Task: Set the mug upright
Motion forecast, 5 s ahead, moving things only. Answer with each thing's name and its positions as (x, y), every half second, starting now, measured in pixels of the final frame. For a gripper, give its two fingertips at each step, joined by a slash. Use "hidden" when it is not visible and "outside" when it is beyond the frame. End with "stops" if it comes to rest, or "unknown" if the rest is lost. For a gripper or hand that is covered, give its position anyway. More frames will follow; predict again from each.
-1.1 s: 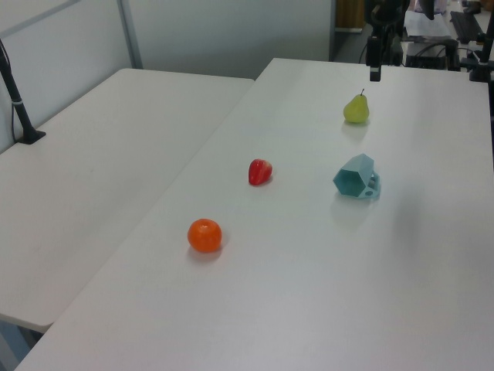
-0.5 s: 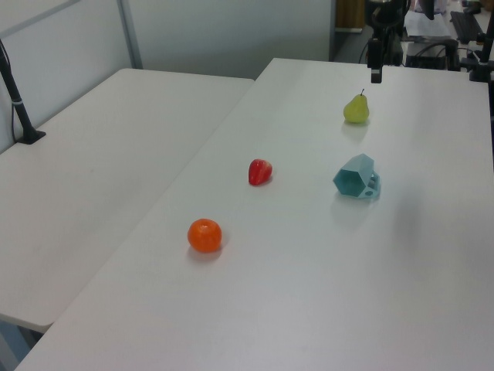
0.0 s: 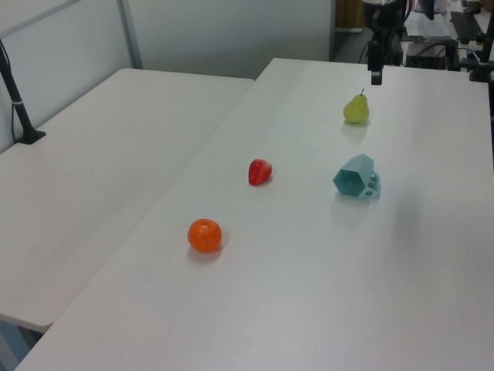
teal hexagonal mug: (357, 177) (357, 177) (357, 177) (357, 177) (357, 178) (357, 170) (355, 157) (330, 165) (324, 186) (330, 189) (330, 189)
robot gripper: (377, 84)/(375, 70) (371, 106)/(369, 94) (359, 151)/(356, 139) (350, 188)/(349, 169) (351, 183)/(352, 171) (353, 172)/(352, 165) (350, 156)/(349, 149) (328, 154)/(328, 148) (323, 172)/(323, 164) (329, 178)/(328, 160) (349, 128)/(348, 112)

